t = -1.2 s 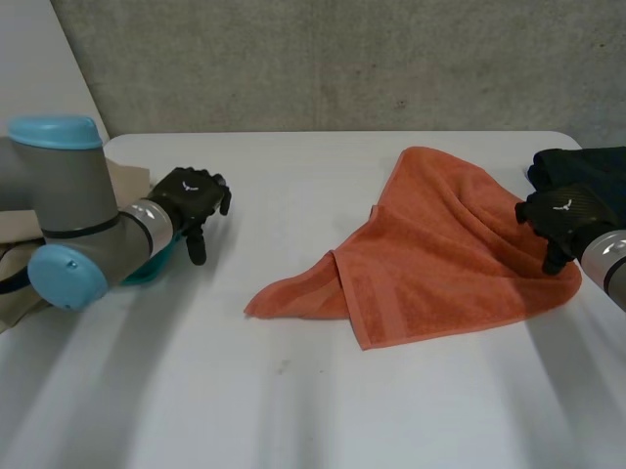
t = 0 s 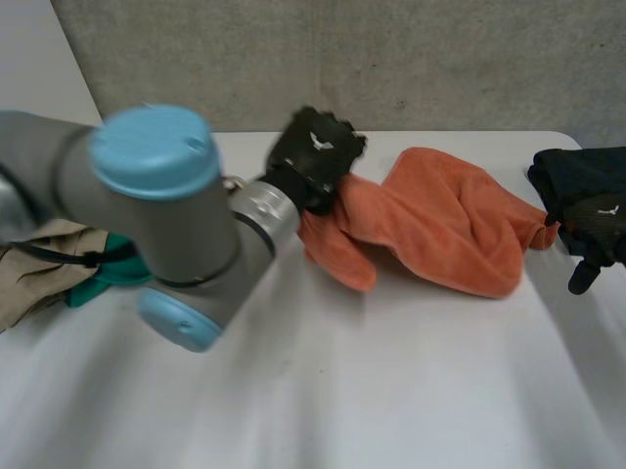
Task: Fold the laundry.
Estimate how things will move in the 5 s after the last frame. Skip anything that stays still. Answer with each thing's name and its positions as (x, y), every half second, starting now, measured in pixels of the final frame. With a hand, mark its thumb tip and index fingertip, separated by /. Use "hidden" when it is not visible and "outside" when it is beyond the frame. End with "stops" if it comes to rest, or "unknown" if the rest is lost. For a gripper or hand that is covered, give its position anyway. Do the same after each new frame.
orange towel: (430, 224) (351, 188) (307, 149) (292, 137) (343, 214) (377, 99) (373, 150) (368, 232) (376, 239) (387, 232) (371, 144)
left robot hand: (331, 205)/(354, 170) (259, 87)/(270, 63) (241, 12)/(250, 0) outside (196, 188)/(200, 166) (183, 81)/(185, 62) (185, 166)/(196, 129) (217, 265)/(235, 217) (221, 243)/(234, 210) (198, 171)/(208, 149) (164, 109)/(172, 88)
right robot hand: (575, 289)/(548, 223) (499, 294)/(469, 231) (434, 318)/(417, 252) (403, 304)/(406, 264) (510, 195)/(501, 176) (553, 76)/(544, 59) (514, 182)/(498, 161) (486, 286)/(466, 262) (507, 283)/(487, 261) (538, 234)/(514, 217) (537, 169)/(514, 144)

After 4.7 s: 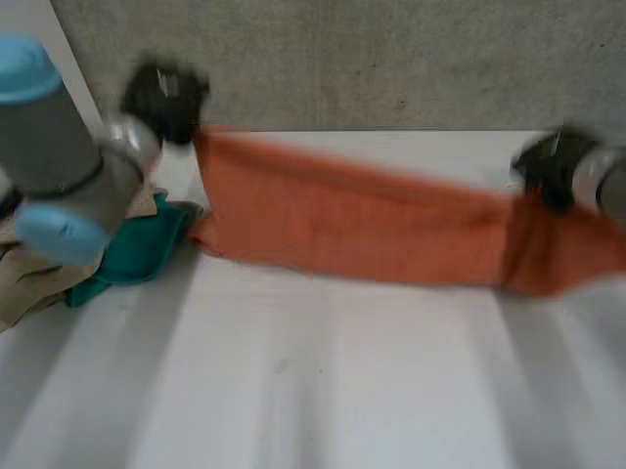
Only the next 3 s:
orange towel: (391, 225) (357, 90) (370, 195) (376, 237) (369, 246) (373, 253) (387, 107)
left robot hand: (188, 136)/(200, 115) (149, 92)/(154, 70) (169, 174)/(174, 154) (177, 207)/(182, 189) (162, 253)/(171, 233) (155, 233)/(169, 210) outside
right robot hand: (551, 203)/(524, 188) (528, 146)/(508, 115) (535, 249)/(515, 200) (517, 310)/(501, 257) (547, 313)/(532, 283) (594, 242)/(572, 224) (611, 87)/(596, 72)

